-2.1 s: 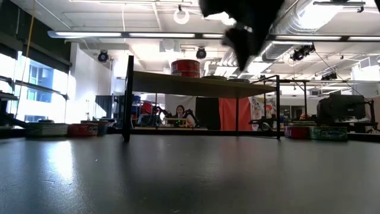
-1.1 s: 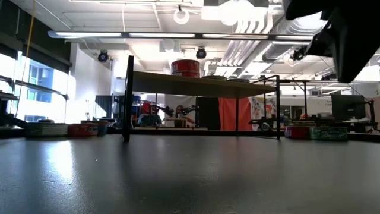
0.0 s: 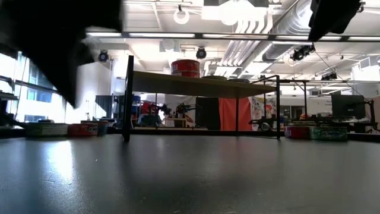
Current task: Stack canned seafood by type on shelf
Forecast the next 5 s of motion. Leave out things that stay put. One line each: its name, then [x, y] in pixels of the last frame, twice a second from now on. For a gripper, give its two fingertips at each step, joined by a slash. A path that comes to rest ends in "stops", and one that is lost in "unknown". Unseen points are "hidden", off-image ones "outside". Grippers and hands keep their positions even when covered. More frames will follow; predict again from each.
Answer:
blue pink salmon can: hidden hidden [40, 97] [58, 96] [59, 96] [49, 98] [38, 102] [34, 110] [22, 110] [47, 100] [108, 51]
right gripper: [338, 33]/[311, 41] [332, 32]/[306, 36] [328, 31]/[303, 36] [304, 30]/[278, 22] [239, 18]/[216, 2] [170, 22]/[167, 21] [76, 54]/[104, 66] [7, 77]/[100, 96] [2, 91]/[76, 89] [22, 72]/[80, 69] [87, 39]/[109, 41]

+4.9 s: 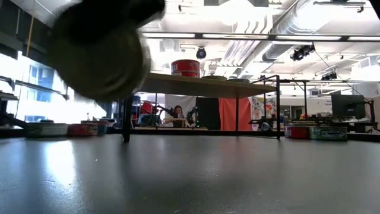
blue pink salmon can: [99, 52] [142, 45] [157, 50] [155, 60] [155, 65] [156, 64] [155, 64] [156, 64] stops
right gripper: [76, 39]/[101, 42] [133, 38]/[143, 40] [153, 49]/[158, 48] [151, 62]/[156, 59] [151, 65]/[156, 62] [150, 67]/[157, 63] [148, 67]/[156, 64] [145, 54]/[151, 51] [142, 37]/[145, 36] [150, 34]/[154, 34] [157, 31]/[163, 31]

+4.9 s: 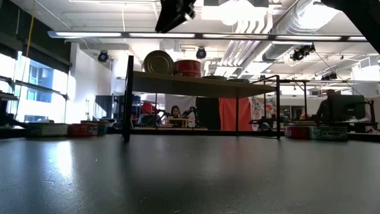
blue pink salmon can: [159, 65] [159, 65] [159, 65] [159, 65] [159, 65] [157, 65] [153, 65] [152, 65] [151, 63] stops
left gripper: outside outside outside [159, 13]/[157, 12] [155, 50]/[153, 49] [153, 65]/[151, 63] [152, 63]/[150, 62] [152, 60]/[150, 59] [153, 51]/[151, 50] [153, 49]/[152, 48] [154, 44]/[153, 43]
right gripper: [156, 32]/[163, 32] [161, 27]/[164, 27] [161, 25]/[163, 26] [163, 44]/[166, 45] [162, 41]/[164, 43] [160, 42]/[162, 44] [158, 46]/[160, 47] [159, 51]/[161, 53] [156, 68]/[158, 69] [152, 69]/[154, 70] [170, 67]/[173, 68]

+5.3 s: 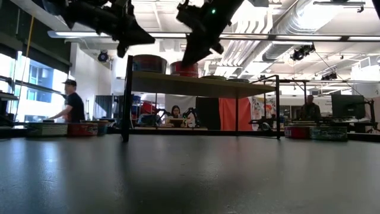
green albacore tuna can: [328, 133] [328, 133] [328, 133] [328, 133] [328, 133] [328, 133] [328, 133] [327, 135] [312, 136] [245, 137] [178, 139]
left gripper: [155, 41]/[153, 40] [143, 12]/[141, 11] outside outside outside outside outside outside outside outside [109, 93]/[113, 89]
right gripper: [181, 66]/[183, 67] [160, 51]/[163, 52] [161, 57]/[164, 59] [190, 62]/[192, 63] [236, 74]/[239, 74] [312, 108]/[315, 108] [320, 128]/[324, 128] [322, 129]/[326, 129] [313, 125]/[317, 125] [255, 97]/[260, 98] [197, 69]/[202, 71]

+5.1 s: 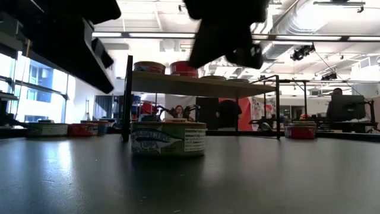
green albacore tuna can: [169, 139] [169, 139] [168, 139] [160, 131] [146, 119] [138, 114] [142, 115] [146, 115] [150, 115] [154, 108] [190, 52]
left gripper: [109, 93]/[113, 89] [140, 102]/[144, 98] [150, 116]/[154, 111] [141, 119]/[145, 115] [128, 120]/[132, 116] [113, 116]/[117, 112] [98, 84]/[102, 81] [78, 50]/[82, 47] [61, 21]/[64, 19] [60, 20]/[64, 18] [70, 14]/[73, 14]
right gripper: [189, 65]/[195, 68] [214, 114]/[219, 118] [214, 137]/[218, 142] [197, 122]/[200, 126] [177, 99]/[181, 103] [162, 70]/[166, 75] [161, 48]/[161, 51] [167, 72]/[157, 69] [174, 101]/[156, 93] [159, 101]/[151, 94] [191, 48]/[190, 46]

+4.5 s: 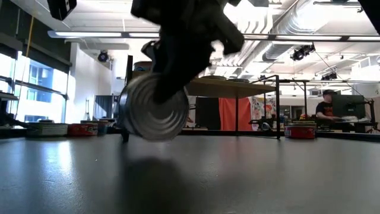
green albacore tuna can: [154, 107] [193, 48] [225, 36] [247, 31] [228, 5] [224, 33] [220, 56] [214, 63] [212, 65] stops
left gripper: [60, 20]/[64, 18] [71, 14]/[74, 13] [102, 10]/[104, 8] [124, 19]/[127, 15] [129, 30]/[132, 26] [127, 35]/[130, 31] [126, 36]/[129, 32] stops
right gripper: [158, 101]/[151, 94] [194, 44]/[193, 43] [224, 34]/[226, 33] [246, 30]/[246, 28] outside [226, 52]/[229, 48] [220, 58]/[221, 50] [213, 65]/[215, 56] [211, 69]/[214, 58] [212, 70]/[214, 59] [212, 72]/[213, 59]

